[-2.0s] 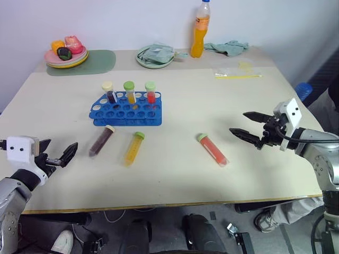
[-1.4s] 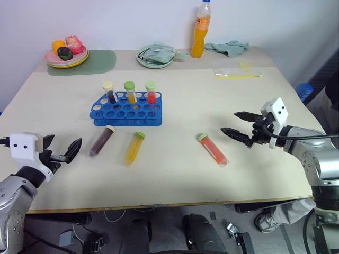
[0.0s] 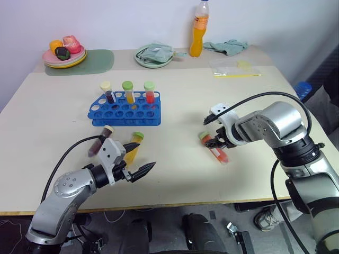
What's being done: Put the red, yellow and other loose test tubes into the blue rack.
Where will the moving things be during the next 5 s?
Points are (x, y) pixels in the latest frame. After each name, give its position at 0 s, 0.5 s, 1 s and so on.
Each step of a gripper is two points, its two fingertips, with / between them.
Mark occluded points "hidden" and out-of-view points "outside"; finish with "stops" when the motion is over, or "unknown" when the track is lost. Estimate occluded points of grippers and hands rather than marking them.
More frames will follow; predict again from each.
red test tube with green cap: (214, 148) (177, 119) (140, 89) (142, 98) (142, 97) (141, 99) (141, 99) (142, 99) (141, 99) (140, 100) (141, 106)
left gripper: (140, 143)/(156, 162) (115, 131)/(135, 145) (91, 119)/(114, 128) (95, 117)/(119, 127) (100, 121)/(122, 131) (101, 122)/(123, 132) (102, 123)/(124, 132) (107, 124)/(128, 135) (110, 128)/(130, 139) stops
right gripper: (205, 145)/(216, 138) (169, 115)/(180, 110) (132, 85)/(144, 81) (136, 95)/(147, 92) (136, 94)/(146, 90) (133, 97)/(147, 90) (131, 102)/(150, 90) (128, 97)/(146, 83) (132, 104)/(147, 93) (134, 102)/(144, 94) (132, 105)/(146, 98)

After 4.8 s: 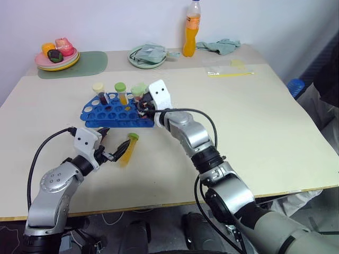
red test tube with green cap: (140, 103) (142, 110) (140, 110) (144, 109) (146, 109) (150, 109) stops
yellow test tube with green cap: (129, 150) (129, 150) (127, 151) (136, 150) (128, 137) (123, 106) (128, 94) (131, 99) (130, 103) (130, 107) (129, 108)
dark brown test tube with cream cap: (95, 143) (95, 143) (94, 145) (99, 142) hidden hidden (104, 140) hidden hidden hidden (103, 140)
left gripper: (110, 128)/(130, 140) (110, 128)/(130, 140) (117, 133)/(136, 141) (129, 145)/(142, 151) (122, 134)/(134, 137) (117, 103)/(129, 106) (121, 90)/(134, 92) (120, 92)/(136, 94) (112, 91)/(133, 95) (104, 90)/(130, 96) (92, 115)/(114, 121)
right gripper: (135, 103)/(145, 96) (129, 108)/(148, 101) (153, 123)/(163, 103) (162, 145)/(166, 119) (162, 151)/(166, 124) (155, 151)/(162, 125) (153, 147)/(163, 123) (156, 143)/(167, 120) (159, 141)/(169, 118) (161, 140)/(171, 116) (163, 139)/(173, 116)

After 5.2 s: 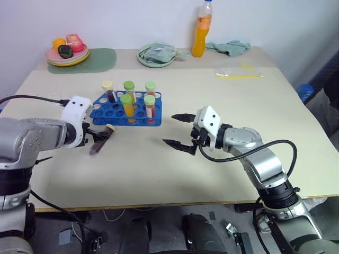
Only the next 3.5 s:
dark brown test tube with cream cap: (102, 140) (101, 140) (87, 146) (84, 86) (104, 96) (107, 99) (108, 105) (106, 108)
left gripper: (92, 130)/(110, 135) (94, 136)/(106, 142) (84, 140)/(94, 144) (75, 81)/(90, 81) (97, 92)/(109, 91) (101, 96)/(113, 95) (99, 99)/(115, 100) (95, 101)/(115, 104)
right gripper: (162, 140)/(171, 117) (160, 143)/(169, 120) (160, 143)/(169, 120) (156, 141)/(165, 117) (154, 140)/(164, 117) (155, 140)/(165, 117) (161, 138)/(171, 115) (169, 134)/(181, 112)

